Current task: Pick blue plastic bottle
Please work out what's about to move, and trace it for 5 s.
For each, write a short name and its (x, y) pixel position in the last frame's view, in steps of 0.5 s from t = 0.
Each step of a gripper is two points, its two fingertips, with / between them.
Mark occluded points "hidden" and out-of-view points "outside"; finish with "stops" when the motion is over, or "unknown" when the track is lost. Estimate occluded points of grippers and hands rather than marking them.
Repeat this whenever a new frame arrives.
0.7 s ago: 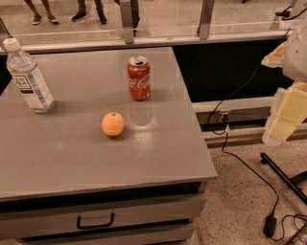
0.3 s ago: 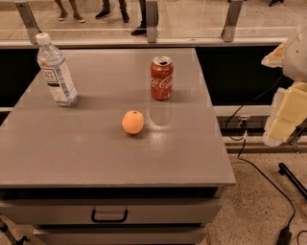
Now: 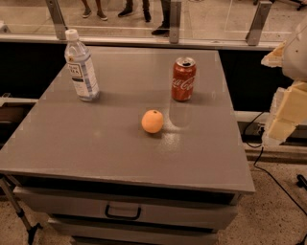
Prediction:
robot gripper: (270, 143)/(263, 62) (267, 140)/(267, 60) (275, 132)/(288, 57) (280, 119)/(305, 52) (270, 100)/(305, 42) (244, 93)/(284, 37) (218, 85)/(260, 32) (191, 76)/(233, 25) (163, 65)/(199, 15) (138, 65)/(171, 13) (119, 68)/(149, 17)

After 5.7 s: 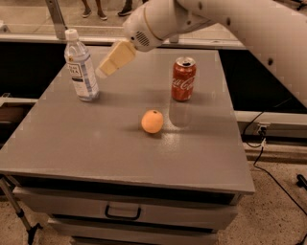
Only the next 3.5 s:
clear plastic bottle with blue label: (82, 67) (82, 67) (82, 67) (81, 68) (79, 69) (78, 66) (78, 64) (77, 62)
robot gripper: (98, 73)/(125, 26) (75, 72)/(104, 26) (57, 74)/(86, 29) (52, 77)/(80, 36) (51, 77)/(78, 42) (55, 70)/(76, 43) (58, 63)/(73, 44) (60, 59)/(71, 45)

